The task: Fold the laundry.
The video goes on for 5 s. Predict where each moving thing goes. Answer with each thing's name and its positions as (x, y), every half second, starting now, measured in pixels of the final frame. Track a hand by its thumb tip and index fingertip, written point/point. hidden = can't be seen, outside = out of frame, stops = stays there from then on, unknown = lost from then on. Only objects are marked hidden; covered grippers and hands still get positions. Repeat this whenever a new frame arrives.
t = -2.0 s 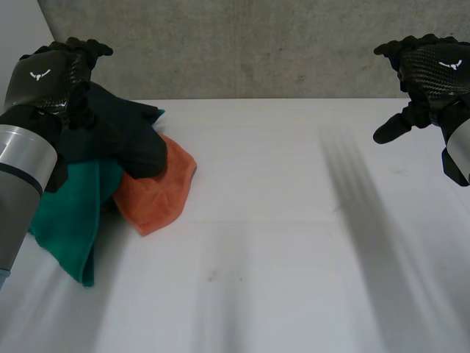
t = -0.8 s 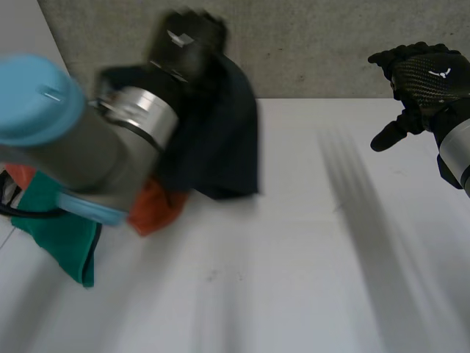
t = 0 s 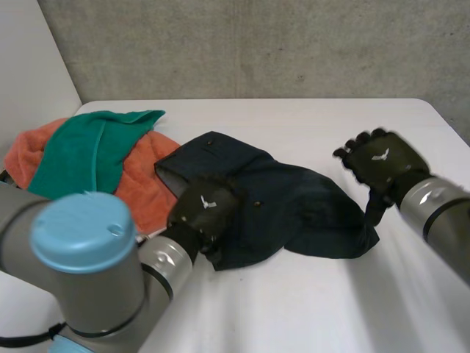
dark navy shorts: (261, 202) (261, 201) (220, 151) (244, 168) (268, 185) (286, 199) (285, 193) (285, 188) (312, 180) (305, 70) (298, 109)
left robot hand: (217, 261)/(244, 191) (228, 258)/(246, 232) (182, 35)/(191, 11) (193, 124)/(207, 88) (204, 213)/(222, 165) (211, 280)/(233, 235) (209, 237)/(223, 212) (206, 218)/(222, 185) (195, 140)/(215, 99) outside outside
right robot hand: (369, 224)/(334, 154) (360, 254)/(328, 186) (385, 221)/(361, 149) (390, 230)/(364, 169) (396, 238)/(367, 190) (401, 242)/(370, 205) (396, 255)/(369, 206) (395, 230)/(372, 197) (444, 143)/(428, 110) outside outside

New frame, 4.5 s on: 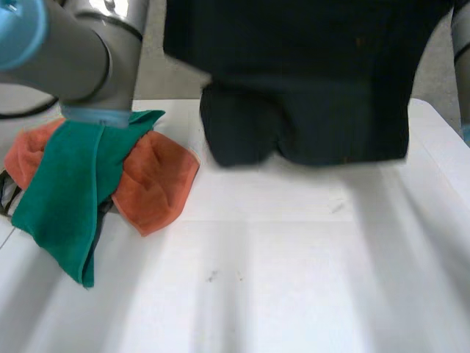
dark navy shorts: (305, 70) (298, 109) (292, 148) (285, 188) (292, 191) (330, 197) (295, 204) (295, 206) (292, 210) (325, 190) (358, 170)
left robot hand: outside outside outside (212, 129)/(223, 101) (211, 158)/(240, 93) (213, 168)/(239, 92) (211, 154)/(234, 74) (265, 189)/(302, 110) (258, 234)/(274, 180) (265, 227)/(295, 164) (271, 220)/(317, 148)
right robot hand: outside outside outside (375, 171)/(360, 147) (391, 195)/(369, 162) (449, 202)/(430, 173) (253, 182)/(234, 165) (350, 194)/(336, 129) (337, 227)/(316, 173) (370, 206)/(352, 160) (402, 185)/(388, 147)

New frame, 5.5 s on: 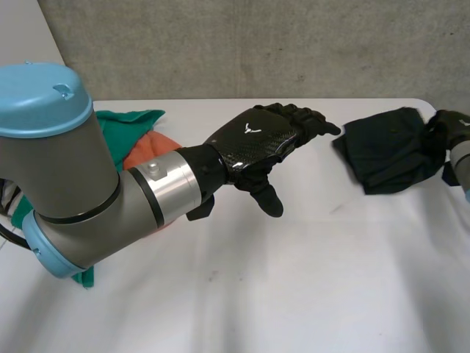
dark navy shorts: (391, 150) (405, 150) (419, 151) (430, 151) stops
green towel: (77, 184) (80, 181) (82, 179) (101, 181) (184, 201) (250, 217) (251, 220) (262, 219) (274, 148) (273, 61) (277, 104)
left robot hand: (278, 213)/(339, 132) (207, 190)/(250, 127) (135, 167)/(161, 122) (96, 154)/(111, 119) (181, 179)/(217, 124) (239, 203)/(287, 133) (183, 220)/(210, 158) (163, 197)/(178, 154) (151, 112)/(159, 88) (128, 38)/(136, 13) (139, 27)/(151, 8)
right robot hand: (435, 163)/(424, 134) (419, 186)/(398, 145) (403, 208)/(373, 157) (391, 224)/(353, 163) (392, 211)/(358, 146) (385, 201)/(355, 139) (345, 206)/(319, 170) (346, 186)/(325, 161) (377, 126)/(358, 94) (389, 79)/(373, 39) (379, 94)/(365, 59)

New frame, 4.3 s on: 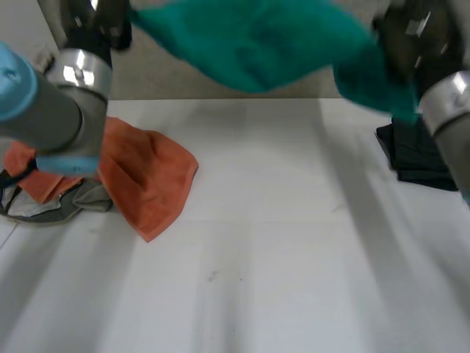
green towel: (272, 44) (275, 87) (279, 130) (283, 173) (269, 178) (256, 184) (248, 188) (249, 187) (260, 176) (288, 193) (300, 75)
left robot hand: (123, 43)/(129, 15) (135, 31)/(145, 10) (146, 20)/(161, 5) (158, 9)/(176, 0) (162, 88)/(178, 63) (165, 168)/(180, 126) (173, 237)/(186, 186) (175, 259)/(186, 218) (147, 206)/(156, 175) (143, 167)/(156, 136) (137, 56)/(146, 31)
right robot hand: (393, 74)/(376, 31) (383, 88)/(368, 51) (373, 103)/(360, 72) (363, 118)/(352, 92) (363, 158)/(349, 129) (363, 199)/(345, 167) (363, 224)/(342, 190) (363, 227)/(342, 193) (378, 204)/(357, 169) (424, 179)/(395, 150) (451, 75)/(432, 39)

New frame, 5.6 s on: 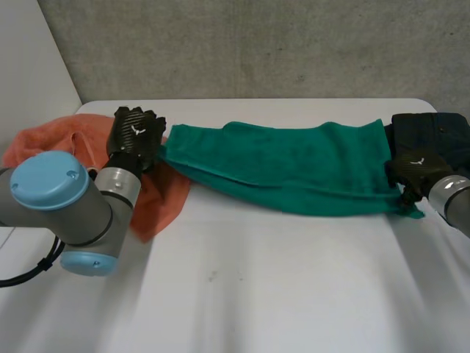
green towel: (294, 168) (290, 165) (284, 220) (278, 97) (271, 121) (283, 248) (283, 136) (283, 68) (277, 216) (273, 223) (273, 210)
left robot hand: (152, 165)/(162, 136) (137, 180)/(149, 149) (103, 268)/(135, 230) (101, 88)/(115, 66) (121, 128)/(132, 104) (95, 323)/(131, 279) (116, 88)/(128, 57) (105, 88)/(114, 51) (91, 286)/(122, 245) (124, 220)/(146, 185) (144, 187)/(162, 131)
right robot hand: (405, 204)/(387, 172) (420, 209)/(405, 180) (464, 251)/(441, 226) (465, 90)/(455, 65) (431, 130)/(417, 101) (466, 279)/(440, 253) (449, 92)/(432, 57) (437, 81)/(425, 40) (457, 249)/(433, 224) (438, 220)/(409, 187) (407, 194)/(386, 154)

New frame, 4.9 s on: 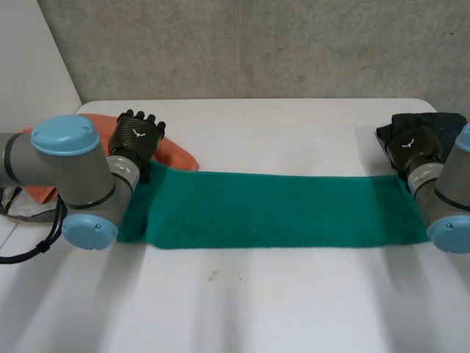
green towel: (273, 210) (273, 210) (334, 222) (279, 219) (279, 223) (279, 225) (282, 226) (277, 227) (255, 228) (257, 231) (254, 232)
left robot hand: (145, 180)/(162, 126) (140, 215)/(159, 151) (137, 216)/(156, 152) (137, 210)/(156, 142) (206, 217)/(235, 150) (234, 217)/(259, 158) (235, 214)/(257, 157) (217, 209)/(240, 146) (194, 205)/(212, 134) (241, 228)/(256, 158) (230, 234)/(251, 165)
right robot hand: (402, 182)/(383, 145) (427, 241)/(399, 188) outside (246, 195)/(229, 180) (322, 248)/(293, 200) (347, 265)/(314, 208) (356, 255)/(329, 210) (333, 232)/(310, 211) (258, 205)/(234, 187) (294, 233)/(277, 165) (296, 241)/(268, 177)

